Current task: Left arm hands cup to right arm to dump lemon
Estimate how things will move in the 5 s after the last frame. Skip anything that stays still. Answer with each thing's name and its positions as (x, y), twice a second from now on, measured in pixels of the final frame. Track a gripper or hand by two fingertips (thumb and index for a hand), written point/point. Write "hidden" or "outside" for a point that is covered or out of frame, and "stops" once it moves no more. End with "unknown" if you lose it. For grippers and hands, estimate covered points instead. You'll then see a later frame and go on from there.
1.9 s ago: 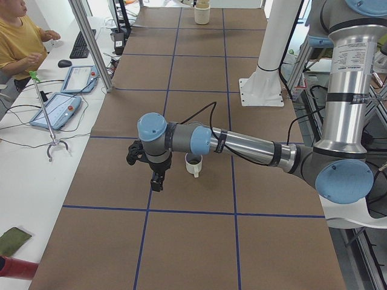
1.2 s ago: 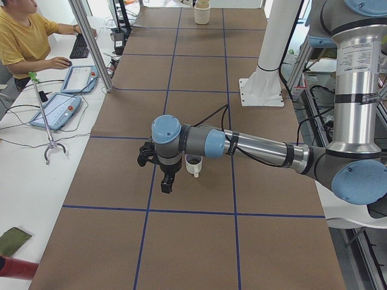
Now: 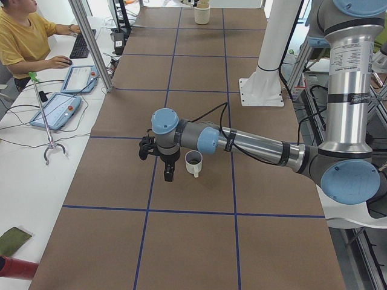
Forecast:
white mug: (193, 164) (193, 164) (193, 164) (193, 164) (194, 159) (194, 153) (194, 146) (185, 119) (177, 93) (169, 71) (163, 63)
robot's left gripper: (171, 179)/(174, 160) (184, 163)/(179, 147) (194, 168)/(186, 153) (200, 170)/(190, 157) (205, 169)/(195, 157) (203, 165)/(199, 160) (200, 147)/(200, 147) (187, 110)/(187, 110) (180, 84)/(180, 83) (172, 70)/(172, 70) (166, 62)/(166, 62)
robot's right gripper: (195, 7)/(190, 2) (196, 7)/(190, 3) (196, 7)/(190, 3) (196, 7)/(190, 3) (196, 7)/(190, 3) (196, 7)/(190, 3) (194, 6)/(189, 2) (186, 8)/(181, 4) (181, 18)/(177, 14) (178, 22)/(173, 19) (177, 27)/(171, 25)

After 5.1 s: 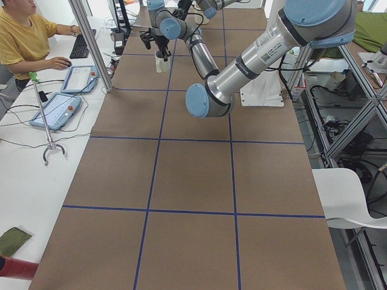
white mug: (162, 62) (164, 57) (166, 52) (168, 48) (172, 45) (176, 43) (179, 42) (179, 41) (179, 40) (179, 39) hidden
human hand on the left: (65, 60)/(71, 63) (65, 60)/(71, 63) (65, 60)/(71, 63) (65, 60)/(71, 63) (66, 58)/(72, 60) (68, 57)/(73, 56) (69, 56)/(74, 53) (69, 56)/(74, 53) (69, 56)/(74, 54) (67, 55)/(73, 53) (66, 57)/(72, 57)
robot's left gripper: (166, 61)/(166, 60) (169, 54)/(168, 54) (170, 48)/(170, 48) (173, 45)/(173, 45) (176, 43)/(175, 43) (182, 41)/(182, 41) (186, 40)/(185, 40) (187, 39)/(185, 38) (189, 34)/(179, 29) (183, 31)/(170, 24) (180, 34)/(167, 27)
robot's right gripper: (177, 27)/(171, 26) (179, 38)/(172, 36) (187, 47)/(180, 43) (186, 47)/(180, 41) (185, 46)/(179, 39) (183, 45)/(177, 38) (182, 44)/(176, 37) (181, 45)/(176, 38) (181, 44)/(177, 38) (178, 41)/(175, 37) (175, 34)/(174, 34)

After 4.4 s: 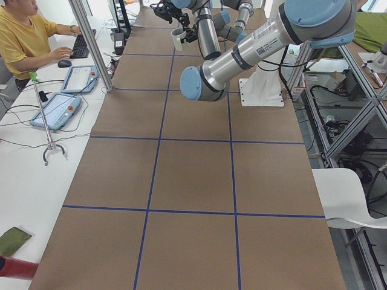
human hand on the left: (68, 54)/(73, 52) (67, 56)/(73, 56) (66, 59)/(72, 60) (65, 60)/(71, 63) stops
robot's left gripper: (184, 31)/(172, 24) (180, 33)/(168, 26) (179, 35)/(167, 28) (179, 37)/(167, 29) (180, 37)/(168, 30) (183, 38)/(171, 31) (185, 41)/(173, 34) (186, 42)/(175, 35) (187, 41)/(175, 34) (187, 40)/(175, 33) (187, 38)/(176, 31)
robot's right gripper: (179, 42)/(175, 37) (176, 37)/(175, 35) (177, 23)/(177, 26) (182, 13)/(182, 18) (188, 8)/(187, 14) (189, 6)/(188, 12) (184, 6)/(184, 11) (186, 3)/(187, 8) outside/(195, 5) outside/(201, 4) outside/(205, 5)

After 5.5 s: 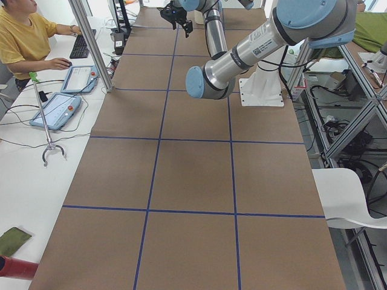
robot's left gripper: (187, 37)/(175, 30) (188, 33)/(176, 25) (187, 29)/(175, 21) (187, 26)/(175, 18) (186, 23)/(175, 15) (186, 20)/(175, 13) (186, 20)/(174, 13) (186, 21)/(174, 13) (187, 22)/(175, 15) stops
robot's right gripper: outside/(206, 6) outside/(205, 5) outside/(205, 6) outside/(204, 5) outside/(203, 4) outside/(203, 3) outside/(203, 0) outside outside outside outside

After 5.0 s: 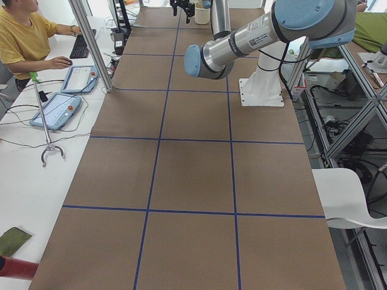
white mug: hidden hidden hidden (154, 33) (163, 42) (171, 51) (176, 56) (176, 55) stops
robot's left gripper: (187, 24)/(176, 17) (187, 26)/(176, 19) (183, 33)/(174, 25) (170, 45)/(163, 38) (159, 56)/(154, 47) (163, 56)/(157, 47) (173, 53)/(167, 45) (181, 51)/(175, 44) (182, 51)/(178, 45) stops
robot's right gripper: outside outside/(166, 8) (152, 15)/(155, 22) (148, 35)/(151, 36) (159, 49)/(160, 44) (172, 58)/(171, 51) (175, 60)/(174, 52) (174, 57)/(173, 50) (174, 56)/(173, 49) stops

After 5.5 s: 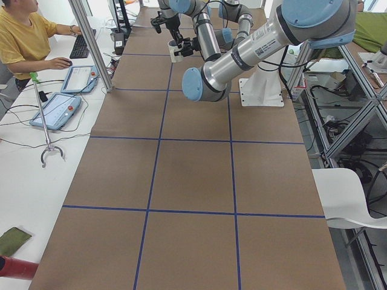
white mug: (175, 51) (176, 51) (176, 50) (176, 50) (174, 52) (166, 62) (158, 72) (154, 88) (158, 111) (165, 135) (171, 157)
human hand on the right: (77, 33)/(82, 33) (77, 33)/(82, 33) (77, 33)/(82, 33) (77, 33)/(82, 33) (77, 34)/(82, 34) (75, 39)/(81, 39) (73, 45)/(80, 45) (72, 47)/(79, 47) (73, 43)/(79, 43) (74, 38)/(80, 37) (76, 33)/(80, 31)
robot's left gripper: (180, 48)/(180, 48) (180, 48)/(180, 48) (180, 47)/(180, 47) (180, 46)/(180, 46) (178, 46)/(178, 46) (170, 47)/(169, 47) (160, 64)/(160, 63) (154, 86)/(154, 86) (155, 116)/(155, 115) (163, 143)/(163, 142) (172, 160)/(172, 159)
robot's right gripper: (175, 54)/(174, 47) (175, 54)/(174, 47) (176, 53)/(175, 45) (179, 53)/(178, 45) (184, 51)/(182, 44) (189, 50)/(187, 43) (188, 50)/(186, 43) (181, 50)/(179, 43) (169, 49)/(167, 40) (164, 45)/(161, 36) (165, 37)/(160, 29)

